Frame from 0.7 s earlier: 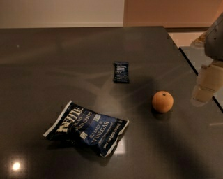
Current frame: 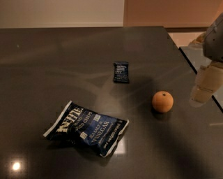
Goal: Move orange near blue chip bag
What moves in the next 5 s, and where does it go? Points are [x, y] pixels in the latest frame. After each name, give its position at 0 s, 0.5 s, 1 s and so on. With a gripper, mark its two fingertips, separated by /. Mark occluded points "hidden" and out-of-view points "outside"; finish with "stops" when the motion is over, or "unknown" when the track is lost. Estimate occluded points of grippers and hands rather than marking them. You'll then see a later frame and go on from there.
orange: [162, 102] [162, 102] [162, 102] [162, 102] [162, 102] [162, 102] [162, 102] [160, 101] [154, 98] [148, 95] [138, 99]
robot gripper: [189, 45]/[194, 105] [183, 55]/[189, 112] [177, 65]/[184, 119] [169, 72]/[176, 123] [166, 75]/[172, 125] [163, 80]/[169, 124] [161, 87]/[164, 117] [157, 91]/[159, 111] [150, 88]/[153, 107] [144, 84]/[147, 104] [134, 88]/[138, 108]

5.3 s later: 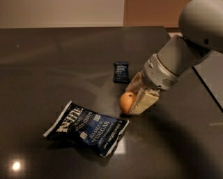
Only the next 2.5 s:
orange: [130, 103] [125, 107] [122, 110] [122, 111] [122, 110] [121, 109]
robot gripper: [125, 92]/[130, 113] [120, 95]/[126, 116] [117, 98]/[123, 119] [117, 99]/[123, 120] [119, 91]/[130, 127] [120, 84]/[137, 134]

